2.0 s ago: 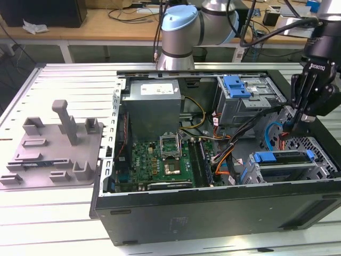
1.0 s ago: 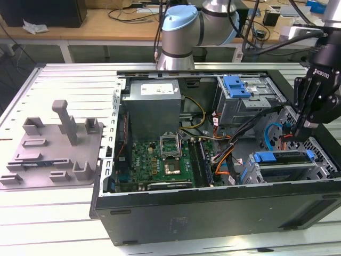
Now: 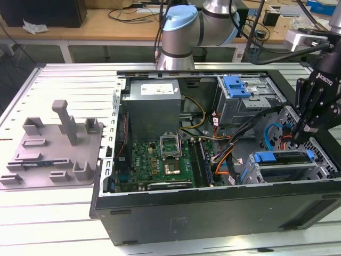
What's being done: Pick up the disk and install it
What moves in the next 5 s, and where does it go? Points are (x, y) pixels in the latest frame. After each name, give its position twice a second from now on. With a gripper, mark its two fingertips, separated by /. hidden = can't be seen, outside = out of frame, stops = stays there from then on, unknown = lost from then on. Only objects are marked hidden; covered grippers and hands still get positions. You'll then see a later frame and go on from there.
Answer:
black SATA power connector: (295, 140) (294, 140) (293, 140) (293, 140) (292, 140) (291, 139) (291, 141) (292, 144) (294, 147) (294, 148) (295, 149)
gripper: (297, 138)/(299, 140) (296, 136)/(297, 139) (295, 137)/(297, 139) (294, 138)/(296, 140) (293, 137)/(295, 139) (293, 137)/(295, 139) (295, 141)/(297, 144) (295, 141)/(296, 144) (296, 144)/(298, 146) (296, 145)/(298, 148) (298, 146)/(299, 149)

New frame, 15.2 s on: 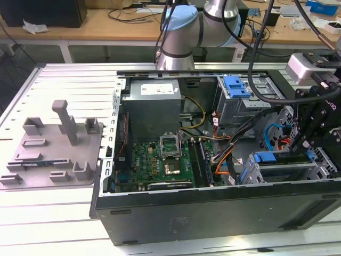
gripper: (295, 148)/(296, 150) (294, 148)/(296, 151) (294, 148)/(296, 151) (294, 149)/(295, 152) (294, 149)/(295, 152) (293, 150)/(295, 152) (293, 150)/(294, 153) (292, 150)/(294, 153) (293, 143)/(299, 154) (292, 134)/(306, 156) (292, 133)/(307, 156)

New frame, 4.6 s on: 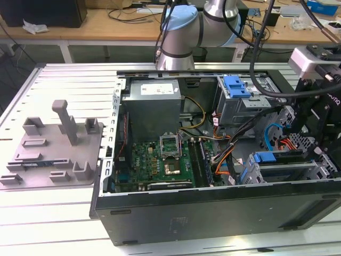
gripper: (292, 133)/(307, 156) (292, 133)/(307, 156) (292, 133)/(307, 156) (292, 133)/(307, 156) (294, 128)/(310, 150) (298, 124)/(315, 146) (298, 122)/(315, 142) (297, 121)/(310, 135) (295, 119)/(306, 129) (293, 119)/(304, 128) (290, 121)/(302, 129)

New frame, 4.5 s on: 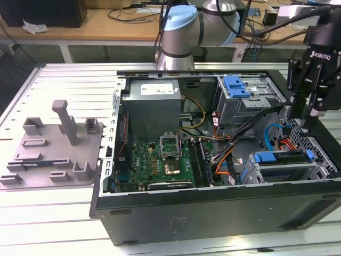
gripper: (293, 119)/(304, 128) (290, 121)/(302, 129) (288, 120)/(300, 128) (286, 122)/(298, 130) (283, 126)/(294, 134) (282, 127)/(293, 134) (280, 127)/(291, 134) (281, 129)/(289, 135) (282, 131)/(287, 134) (285, 127)/(291, 131) (285, 128)/(291, 132)

